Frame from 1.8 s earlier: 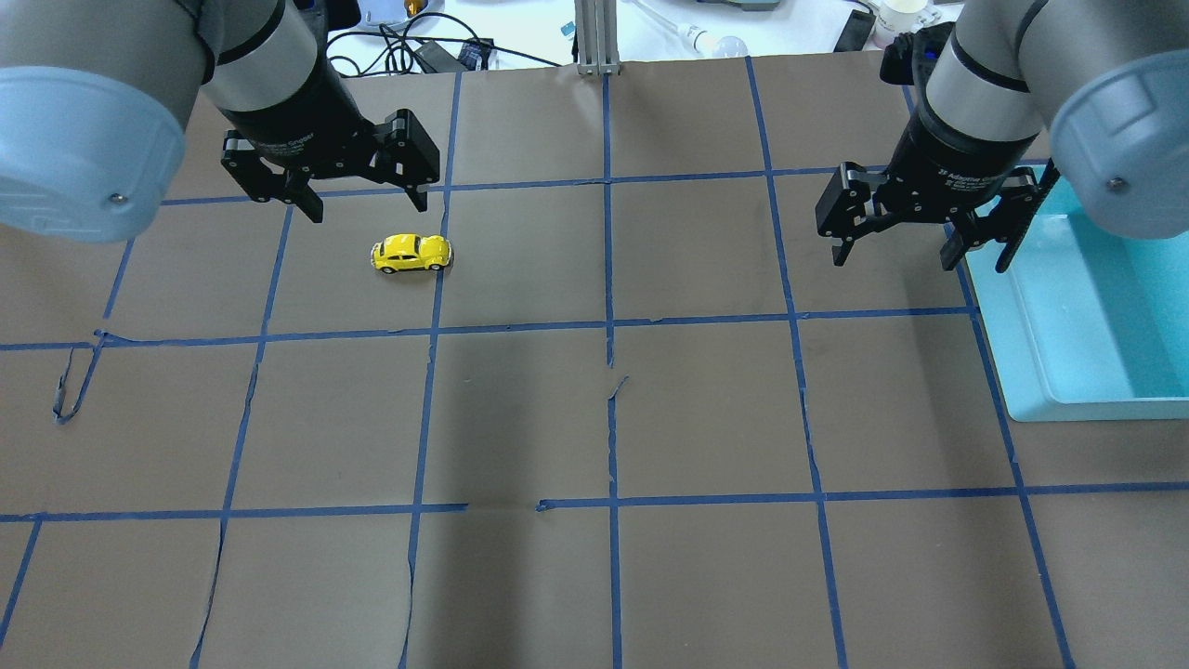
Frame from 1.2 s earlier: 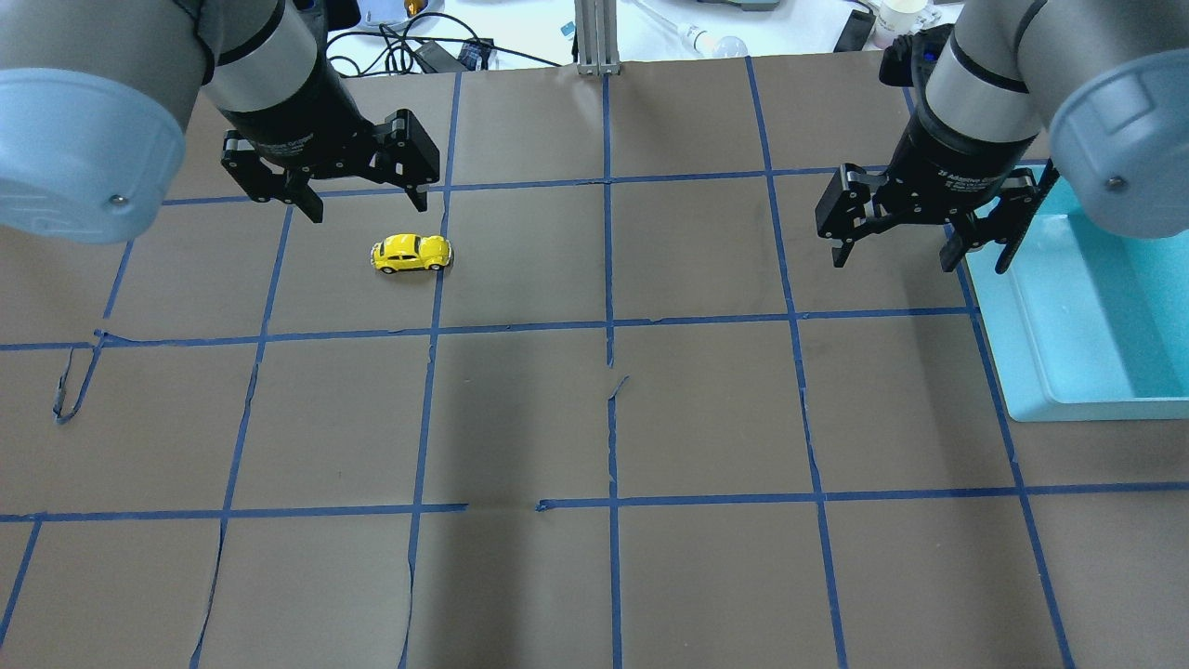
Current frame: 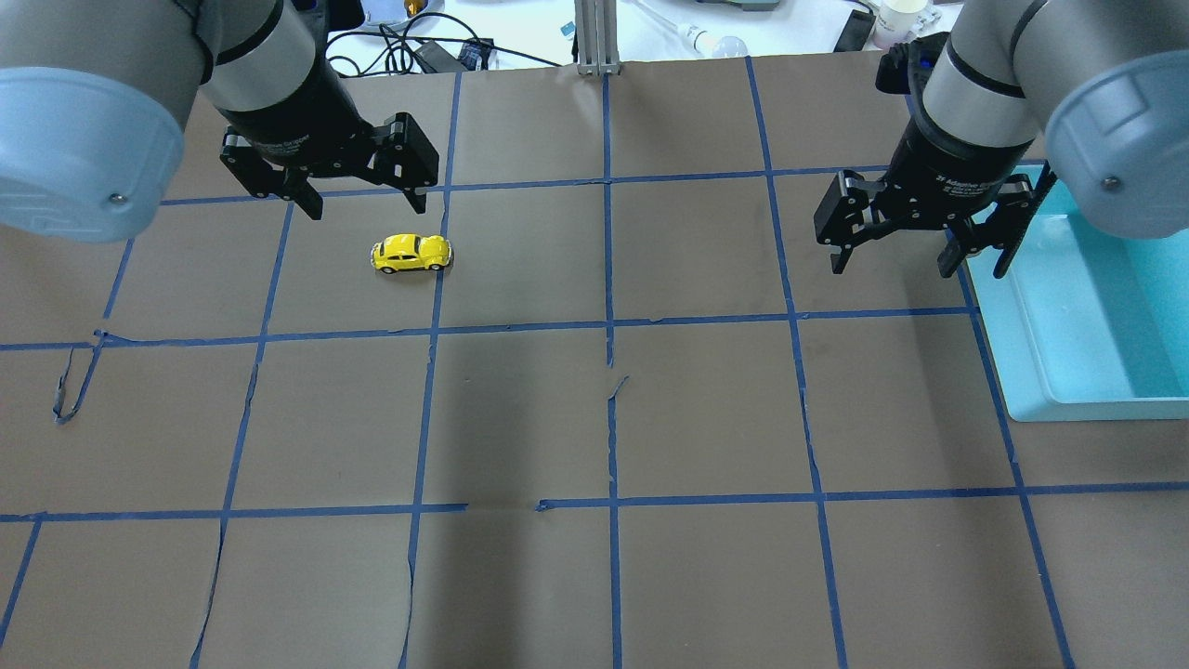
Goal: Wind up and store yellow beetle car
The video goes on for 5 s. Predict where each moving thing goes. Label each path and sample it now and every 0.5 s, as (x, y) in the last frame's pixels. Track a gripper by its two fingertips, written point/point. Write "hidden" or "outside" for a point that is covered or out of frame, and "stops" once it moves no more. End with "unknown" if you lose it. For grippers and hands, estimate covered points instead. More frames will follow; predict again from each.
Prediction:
robot's left gripper: (325, 213)/(419, 205) (325, 212)/(419, 208) (326, 214)/(420, 211) (333, 209)/(423, 207) (374, 195)/(445, 214) (404, 195)/(432, 244) (417, 205)/(410, 258) (413, 218)/(402, 269) (411, 225)/(405, 273) (411, 237)/(407, 268) (411, 243)/(408, 265)
robot's right gripper: (840, 265)/(939, 268) (849, 272)/(947, 269) (863, 272)/(963, 266) (864, 269)/(964, 263) (870, 271)/(971, 264) (885, 271)/(987, 262) stops

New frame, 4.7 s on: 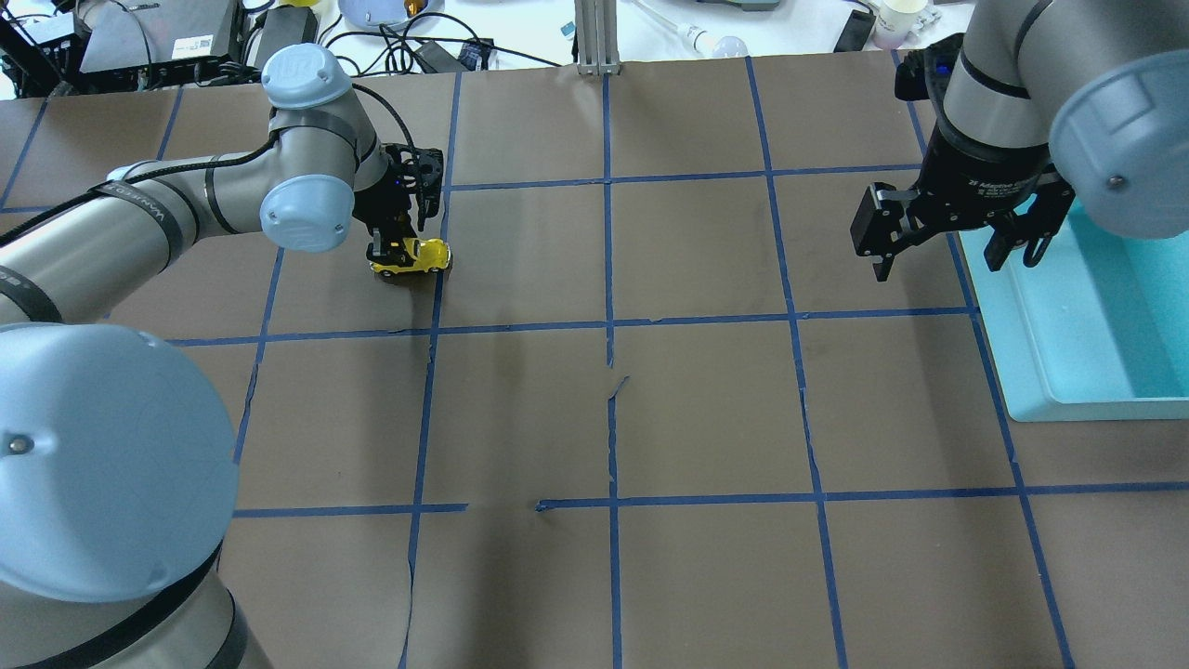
yellow beetle toy car: (409, 256) (407, 256) (398, 256) (374, 256) (355, 256) (345, 256) stops
robot's left gripper: (411, 242)/(408, 264) (411, 244)/(408, 265) (400, 243)/(397, 265) (375, 243)/(372, 265) (357, 243)/(353, 265) (346, 243)/(342, 265) (342, 243)/(338, 264) stops
robot's right gripper: (884, 272)/(987, 262) (883, 272)/(986, 263) (882, 272)/(984, 263) (875, 263)/(977, 254) (831, 228)/(932, 221) (798, 222)/(896, 216) (799, 226)/(897, 219) (800, 230)/(897, 224) stops

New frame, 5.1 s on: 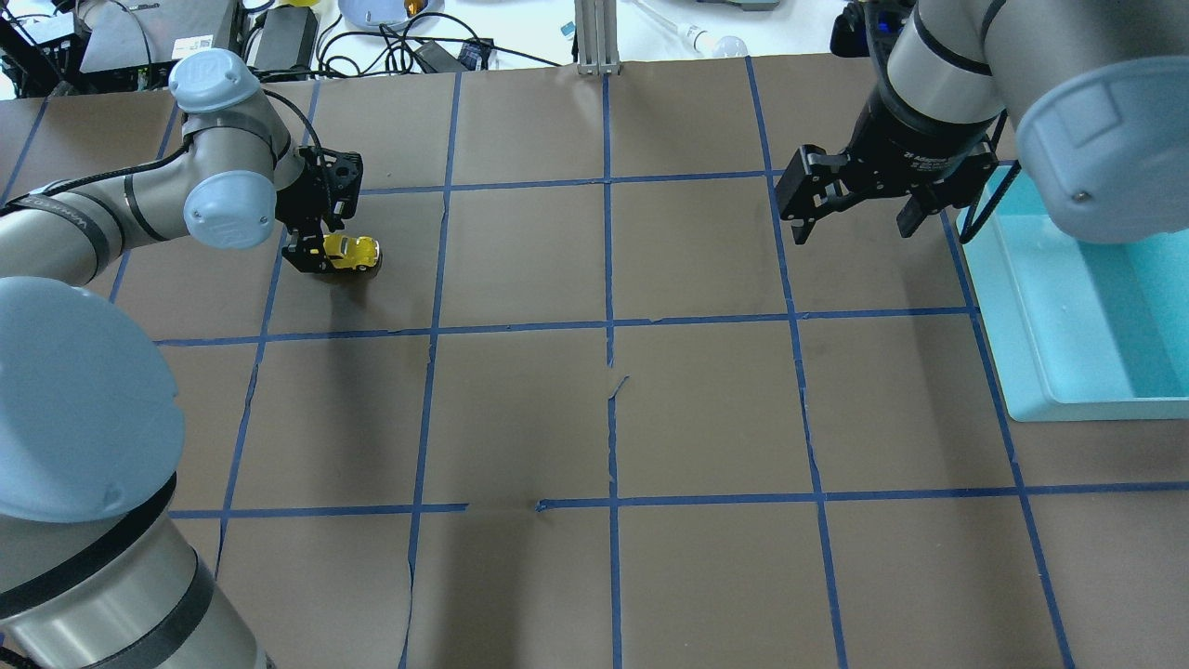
yellow beetle toy car: (340, 253) (423, 251) (599, 247) (778, 240) (905, 236) (909, 236) stops
robot's left gripper: (338, 233)/(331, 270) (337, 223)/(327, 274) (336, 223)/(327, 273) (336, 222)/(327, 273) (336, 222)/(327, 273) (333, 211)/(328, 262) (336, 172)/(351, 223) (322, 166)/(372, 204) (287, 207)/(374, 199) (287, 221)/(383, 203) (290, 189)/(386, 168)
robot's right gripper: (801, 235)/(898, 229) (802, 239)/(899, 233) (804, 240)/(900, 234) (808, 238)/(904, 231) (833, 237)/(931, 225) (839, 233)/(920, 199) (849, 255)/(906, 209) (894, 256)/(909, 194) (919, 255)/(916, 196) (929, 250)/(926, 193) (923, 255)/(920, 201)

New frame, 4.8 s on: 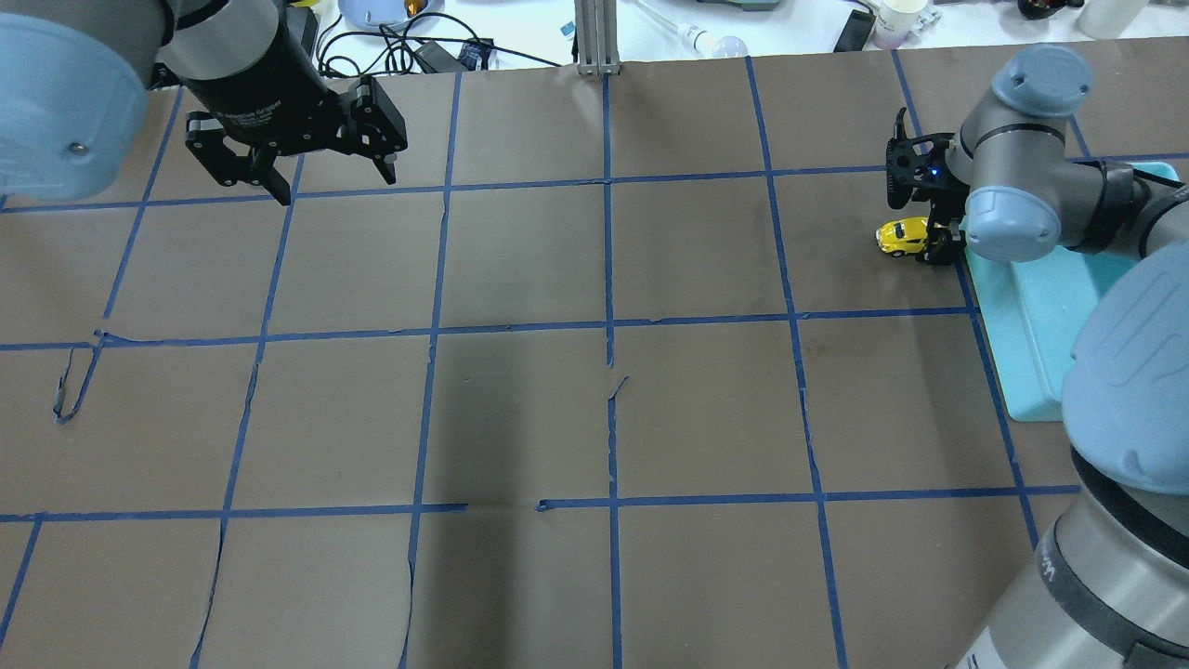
yellow beetle toy car: (916, 236) (915, 234) (914, 227) (962, 183) (1057, 197) (1095, 233) (1080, 265) (1065, 298) (1059, 312) stops
robot's right gripper: (925, 253)/(923, 198) (918, 248)/(917, 218) (911, 243)/(909, 216) (946, 195)/(942, 167) (1077, 202)/(1071, 174) (1098, 253)/(1090, 225) (1079, 291)/(1072, 264) (1115, 293)/(1103, 237) (1130, 252)/(1157, 194) (1008, 205)/(1085, 185) (904, 201)/(995, 211)

